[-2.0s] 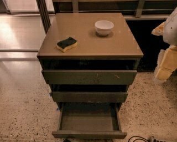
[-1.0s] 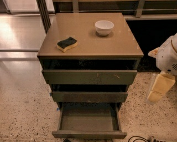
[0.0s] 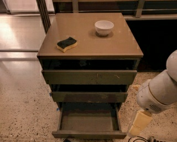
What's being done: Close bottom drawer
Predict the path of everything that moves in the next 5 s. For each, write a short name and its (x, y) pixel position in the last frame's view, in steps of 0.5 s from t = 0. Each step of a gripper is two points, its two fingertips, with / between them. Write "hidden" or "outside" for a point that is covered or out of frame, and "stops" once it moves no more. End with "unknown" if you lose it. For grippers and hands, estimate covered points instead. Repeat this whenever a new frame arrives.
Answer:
white robot gripper with yellow fingers: (133, 87)/(131, 135) (128, 91)/(125, 137) (113, 100)/(108, 140) (103, 108)/(98, 139) (100, 113)/(95, 131) (98, 119)/(94, 134) (97, 125)/(92, 137) (95, 136)/(90, 141) (97, 135)/(92, 141) (99, 132)/(94, 140) (100, 128)/(96, 134)

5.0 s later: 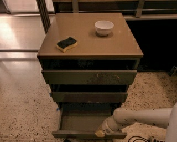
dark green drawer: (90, 120) (90, 120) (90, 120) (90, 120) (90, 120) (90, 120) (90, 120) (90, 117) (89, 115) (89, 113) (89, 110)
white robot gripper with yellow fingers: (100, 128)/(96, 134) (96, 128)/(92, 133) (92, 129)/(88, 133) (91, 133)/(87, 137) (90, 135)/(87, 139) (90, 135)/(87, 138) (90, 135)/(87, 138) (90, 132)/(87, 136) (90, 130)/(88, 133) (91, 126)/(88, 129) (91, 123)/(88, 125)

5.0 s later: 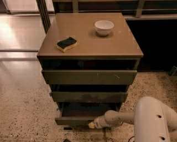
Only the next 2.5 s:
dark green drawer: (89, 110) (89, 109) (89, 105) (89, 105) (89, 103) (89, 102)
white robot gripper with yellow fingers: (91, 123)/(88, 125) (91, 120)/(88, 122) (90, 118)/(88, 120) (91, 116)/(89, 118) (91, 112)/(89, 114) (91, 109)/(89, 111)

